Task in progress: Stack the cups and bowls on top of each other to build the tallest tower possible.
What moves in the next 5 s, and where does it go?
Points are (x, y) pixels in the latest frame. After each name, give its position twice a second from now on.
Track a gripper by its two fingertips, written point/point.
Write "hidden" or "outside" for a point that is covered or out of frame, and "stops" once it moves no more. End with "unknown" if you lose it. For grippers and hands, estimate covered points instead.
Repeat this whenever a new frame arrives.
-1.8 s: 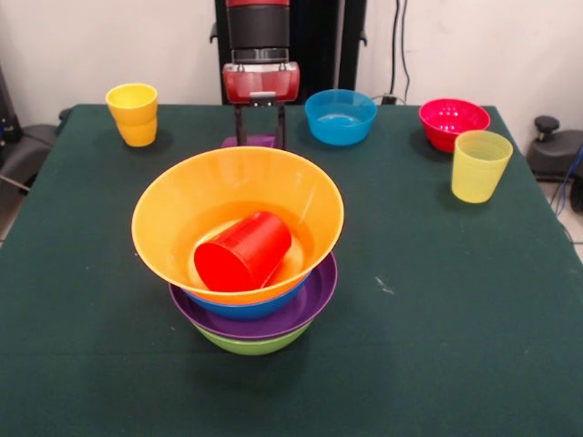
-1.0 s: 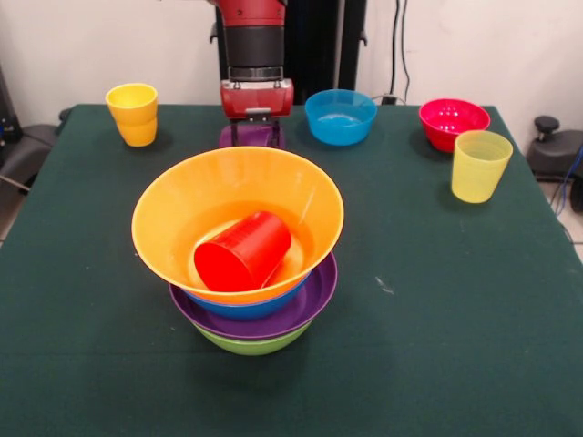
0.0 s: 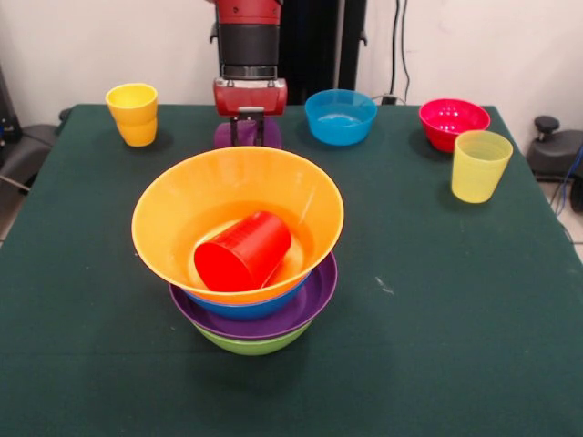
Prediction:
purple plastic cup: (248, 151) (243, 146) (226, 127) (231, 94) (244, 49) (265, 7) (281, 1) (292, 34) (289, 73) (273, 87) (247, 105)
gripper: (257, 160)/(246, 160) (238, 156)/(232, 156) (204, 137)/(204, 137) (198, 110)/(198, 110) (210, 57)/(210, 57) outside outside (249, 35)/(249, 35) (250, 99)/(250, 99) (235, 115)/(235, 115) (210, 131)/(210, 131)

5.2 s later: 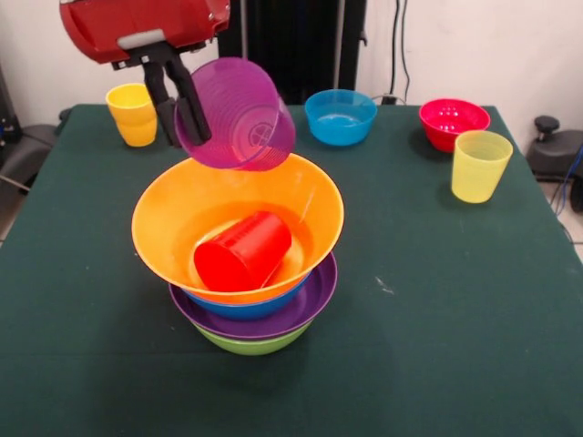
purple plastic cup: (235, 115) (233, 222) (274, 237) stops
red plastic cup: (242, 252) (238, 252) (222, 228) stops
gripper: (195, 143)/(195, 143) (203, 157)/(175, 161) (211, 156)/(165, 162) (206, 134)/(159, 140) (209, 109)/(162, 115) (177, 141)/(136, 145) (223, 152)/(186, 154) (255, 115)/(220, 117) (261, 79)/(226, 80) (333, 109)/(299, 110) (389, 130)/(358, 131)

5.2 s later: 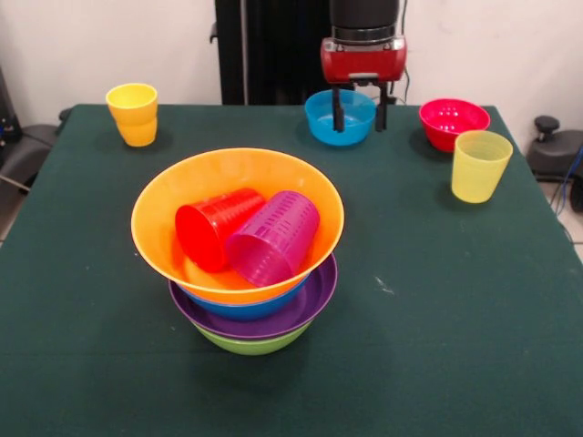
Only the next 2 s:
gripper: (380, 130)/(349, 130) (341, 121)/(312, 120) (333, 93)/(305, 92) (296, 47)/(269, 43) (282, 32)/(254, 29)

